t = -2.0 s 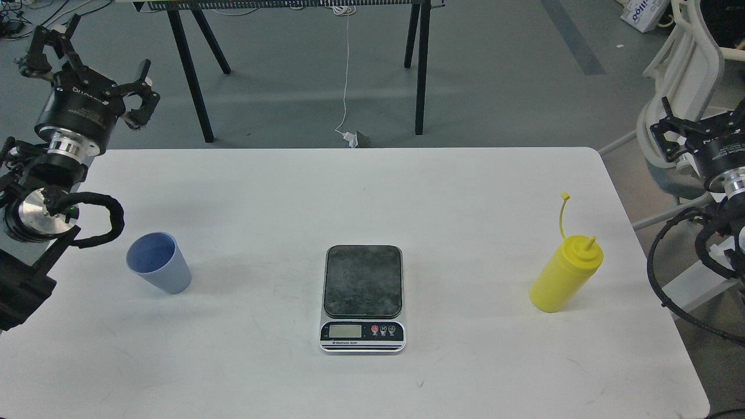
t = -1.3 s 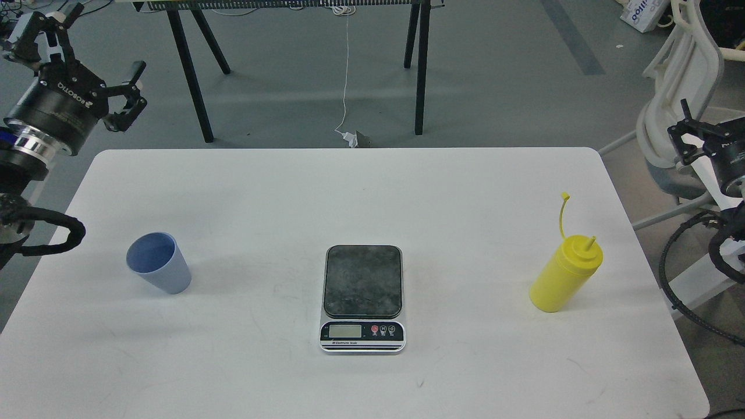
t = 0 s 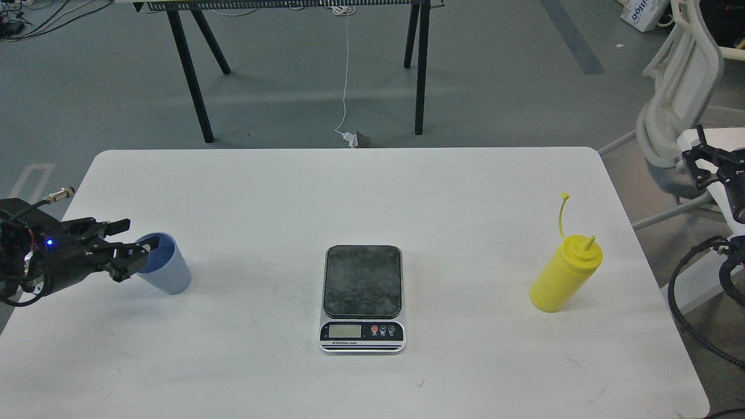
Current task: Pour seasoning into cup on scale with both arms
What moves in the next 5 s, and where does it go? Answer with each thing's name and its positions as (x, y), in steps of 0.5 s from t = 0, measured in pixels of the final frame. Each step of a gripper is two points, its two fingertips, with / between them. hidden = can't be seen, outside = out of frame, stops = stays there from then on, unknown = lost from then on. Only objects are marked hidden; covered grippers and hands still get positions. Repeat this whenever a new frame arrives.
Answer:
blue plastic cup: (160, 262) (196, 237) (245, 203) (313, 189) (341, 234) (355, 269) stops
robot's left gripper: (157, 244)/(137, 232) (148, 254)/(144, 251) (170, 207)/(168, 206) (310, 170)/(308, 168) (355, 250)/(353, 247) (366, 263)/(349, 231) (388, 11)/(355, 23) outside (153, 5)/(210, 42) (146, 1)/(205, 38) outside/(193, 37)
robot's right gripper: outside/(707, 125) outside/(712, 129) outside/(732, 137) outside outside outside outside outside/(683, 197) (709, 265)/(649, 284) (633, 288)/(581, 307) (598, 273)/(548, 288)

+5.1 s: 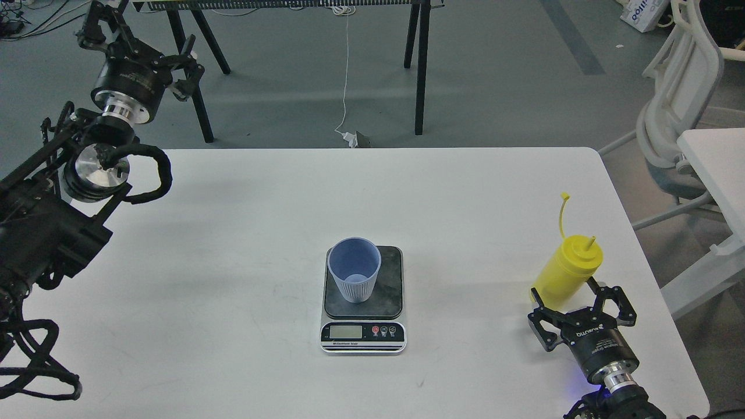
yellow squeeze bottle: (566, 272) (568, 268) (572, 261) (547, 208) (495, 119) (424, 97) (369, 139) (344, 171) (355, 163) (437, 117) (504, 157)
robot's left gripper: outside/(192, 37) (131, 6)/(187, 48) (129, 5)/(185, 47) (123, 1)/(180, 44) (129, 6)/(183, 50) (122, 3)/(179, 45) outside/(173, 39) outside/(171, 35) outside/(170, 35) outside/(170, 35) outside/(181, 33)
robot's right gripper: (588, 273)/(539, 288) (595, 261)/(547, 274) (580, 236)/(553, 244) (568, 182)/(547, 190) (475, 86)/(463, 103) (385, 86)/(389, 96) (336, 165)/(346, 159) (323, 193)/(331, 185) (320, 188)/(328, 181) (394, 120)/(402, 123) (501, 118)/(494, 132)

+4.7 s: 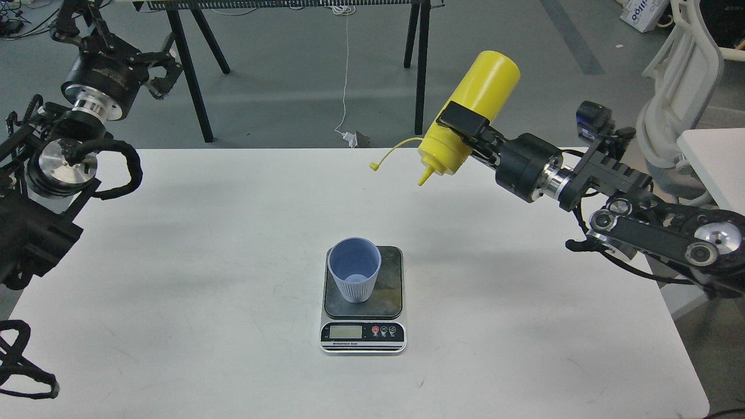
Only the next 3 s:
yellow squeeze bottle: (468, 115) (520, 176) (545, 229) (534, 264) (545, 275) (554, 277) (554, 278)
robot's right gripper: (438, 111)/(443, 118) (522, 130)/(511, 143) (555, 206)/(540, 215) (537, 241)/(514, 251) (564, 255)/(516, 275) (593, 286)/(543, 306) (716, 225)/(657, 252)

